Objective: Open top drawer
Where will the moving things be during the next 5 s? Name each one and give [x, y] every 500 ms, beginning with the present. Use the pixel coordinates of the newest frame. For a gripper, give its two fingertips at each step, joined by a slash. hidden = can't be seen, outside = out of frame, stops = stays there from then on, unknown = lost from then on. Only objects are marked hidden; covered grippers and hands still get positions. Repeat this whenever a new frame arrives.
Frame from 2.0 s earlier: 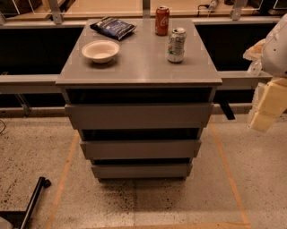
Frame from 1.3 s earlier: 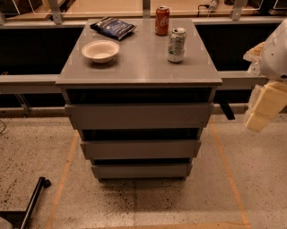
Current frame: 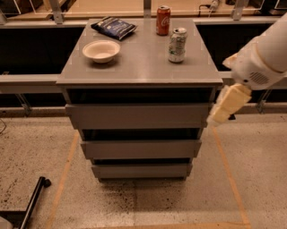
robot gripper: [212, 123]/[210, 117] [200, 121]/[201, 113] [199, 124]/[199, 116] [195, 129]/[196, 121] [189, 132]/[190, 123] [181, 133]/[182, 125] [174, 133]/[174, 125] [171, 134]/[172, 125] [167, 130]/[169, 122] [167, 128]/[168, 120] [166, 128]/[168, 120]

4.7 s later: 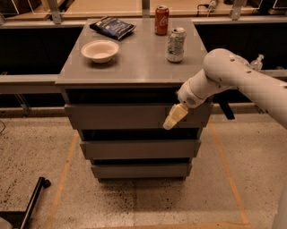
robot gripper: [166, 127]/[168, 120] [166, 128]/[168, 120] [166, 128]/[168, 120] [166, 128]/[168, 120] [166, 128]/[168, 120] [165, 128]/[167, 120] [164, 131]/[166, 122] [164, 133]/[166, 124] [166, 129]/[168, 120] [168, 122]/[169, 115] [168, 122]/[170, 114]

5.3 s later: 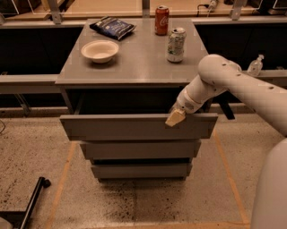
gray top drawer: [139, 119] [139, 119] [139, 120] [139, 121] [139, 123] [139, 124] [139, 125] [139, 125] [139, 128] [139, 131] [139, 135]
robot gripper: [168, 124]/[170, 115] [166, 129]/[169, 119] [165, 140]/[168, 128] [165, 143]/[169, 131] [167, 139]/[170, 127] [167, 144]/[170, 131] [169, 149]/[171, 138] [170, 153]/[173, 142] [172, 154]/[175, 143] [175, 152]/[177, 141] [177, 151]/[179, 140]

